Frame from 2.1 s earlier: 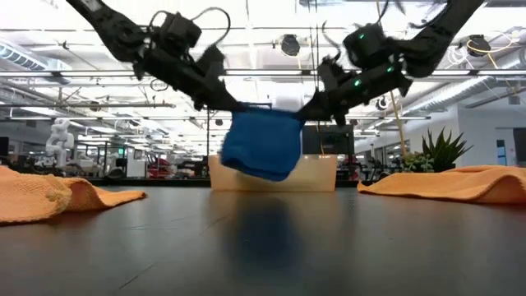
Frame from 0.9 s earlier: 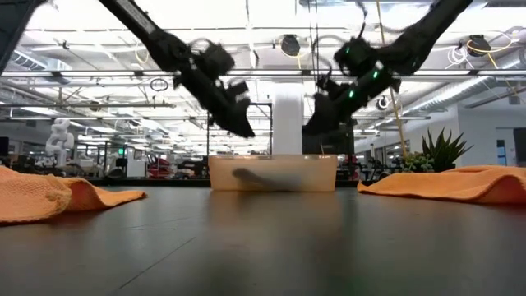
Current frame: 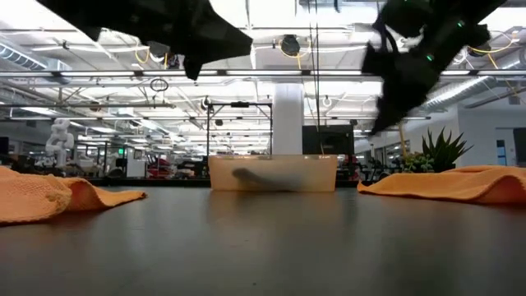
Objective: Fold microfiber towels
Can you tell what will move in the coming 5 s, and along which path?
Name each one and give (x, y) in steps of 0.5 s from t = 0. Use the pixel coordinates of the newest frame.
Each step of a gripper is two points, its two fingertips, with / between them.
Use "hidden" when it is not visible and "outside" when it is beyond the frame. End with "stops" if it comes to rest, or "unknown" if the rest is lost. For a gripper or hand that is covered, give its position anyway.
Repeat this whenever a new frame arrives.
orange microfiber towel: (463, 184) (463, 184) (462, 184) (452, 179) (427, 167) (405, 158) (395, 158) (388, 158) (386, 158) (380, 157) (359, 150)
left gripper: (250, 53)/(252, 39) (247, 51)/(251, 37) (247, 56)/(251, 43) (249, 55)/(252, 42) (255, 45)/(258, 31) (264, 40)/(268, 25) (285, 56)/(295, 35) (301, 70)/(317, 45) (302, 72)/(313, 52) (306, 59)/(308, 56) (294, 45)/(295, 41)
right gripper: (372, 135)/(369, 132) (376, 169)/(373, 165) (359, 187)/(355, 184) (356, 160)/(353, 157) (336, 99)/(334, 97) (319, 51)/(318, 49) (313, 54)/(312, 51) (307, 56)/(306, 52) (306, 54)/(306, 51) (306, 55)/(305, 52) (308, 61)/(306, 58)

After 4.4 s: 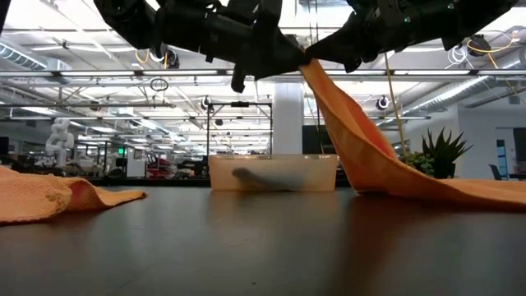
orange microfiber towel: (385, 158) (363, 151) (342, 145) (321, 138) (321, 139) (319, 142) (318, 144) (317, 145) (317, 145) (317, 146) (317, 132)
left gripper: (309, 62)/(311, 58) (296, 48)/(298, 44) (283, 34)/(284, 30) (270, 20)/(271, 16) (270, 23)/(271, 19) (268, 31)/(269, 27) (266, 37)/(267, 33) (265, 40)/(266, 36) (265, 41)/(266, 37) (265, 41)/(266, 37) outside
right gripper: (306, 54)/(305, 51) (307, 60)/(306, 56) (309, 66)/(307, 62) (311, 72)/(308, 67) (308, 110)/(305, 106) (310, 105)/(307, 101) (318, 93)/(315, 87) (321, 106)/(318, 101) (315, 139)/(313, 134) (313, 160)/(311, 155) outside

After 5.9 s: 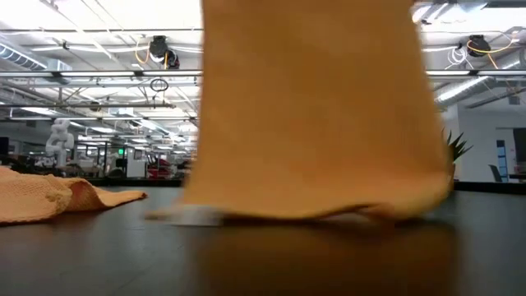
orange microfiber towel: (316, 103) (316, 144) (298, 155) (286, 146) (296, 124) (300, 118) (291, 150) (306, 155) (330, 158) (341, 156) (337, 159)
left gripper: outside outside (206, 77)/(208, 73) (211, 76)/(213, 72) outside outside (201, 49)/(203, 46) (211, 113)/(213, 109) (216, 127)/(218, 123) (210, 119)/(212, 115) (213, 114)/(215, 110)
right gripper: outside outside (365, 73)/(362, 69) (351, 66)/(348, 63) outside outside outside (380, 74)/(377, 70) (434, 94)/(429, 89) (454, 95)/(450, 90) (436, 109)/(432, 104)

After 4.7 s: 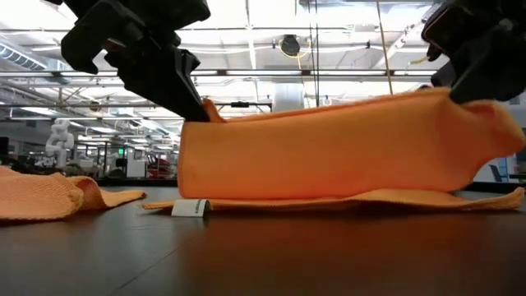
orange microfiber towel: (341, 158) (334, 161) (333, 161) (333, 161) (335, 165) (347, 187) (349, 192) stops
left gripper: (206, 123)/(209, 118) (217, 108)/(220, 104) (214, 114)/(216, 109) (206, 124)/(209, 120) (199, 133)/(203, 128) (191, 135)/(197, 130) (202, 137)/(208, 133) (218, 141)/(223, 136) (252, 103)/(260, 95) (245, 102)/(251, 93) (182, 158)/(189, 150)
right gripper: (455, 101)/(450, 96) (424, 115)/(420, 110) (429, 114)/(424, 109) (442, 110)/(437, 105) (455, 110)/(446, 107) (469, 127)/(438, 138) (419, 150)/(408, 143) (389, 154)/(382, 150) (358, 103)/(354, 96) (356, 97)/(352, 90) (357, 99)/(353, 91)

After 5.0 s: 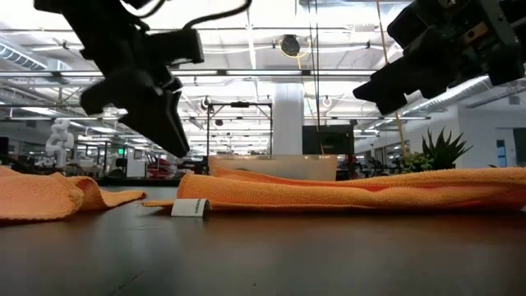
left gripper: (182, 158)/(189, 150) (183, 162)/(195, 153) (186, 185)/(202, 177) (184, 183)/(201, 178) (196, 181)/(207, 176) (202, 177)/(212, 172) (209, 173)/(216, 169) (215, 169)/(221, 165) (212, 171)/(219, 166) (210, 173)/(217, 167) (205, 171)/(212, 164)
right gripper: (357, 99)/(353, 91) (358, 99)/(353, 91) (357, 99)/(353, 92) (356, 98)/(352, 90) (357, 99)/(353, 91) (357, 118)/(353, 111) (358, 136)/(354, 131) (358, 155)/(354, 151) (355, 167)/(351, 163) (353, 179)/(348, 175) (352, 182)/(348, 178)

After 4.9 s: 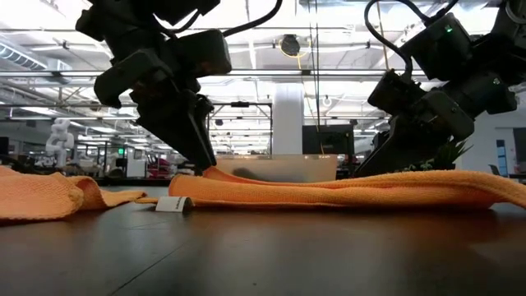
orange microfiber towel: (345, 192) (339, 190) (330, 187) (321, 188) (321, 188) (321, 188) (322, 186) (341, 171) (330, 159) (312, 150) (302, 144)
left gripper: (209, 173)/(216, 167) (189, 161)/(195, 154) (152, 159)/(159, 151) (110, 173)/(124, 170) (194, 138)/(204, 135) (265, 138)/(269, 125) (297, 119)/(303, 100) (314, 93)/(321, 70) (317, 79)/(328, 58) (320, 67)/(332, 52) (326, 57)/(332, 50)
right gripper: (352, 183)/(348, 178) (354, 182)/(350, 178) (353, 180)/(349, 176) (354, 145)/(350, 141) (376, 166)/(370, 161) (398, 182)/(391, 177) (376, 165)/(372, 162) (344, 107)/(341, 104) (329, 72)/(327, 68) (321, 49)/(319, 46) (317, 39)/(315, 35)

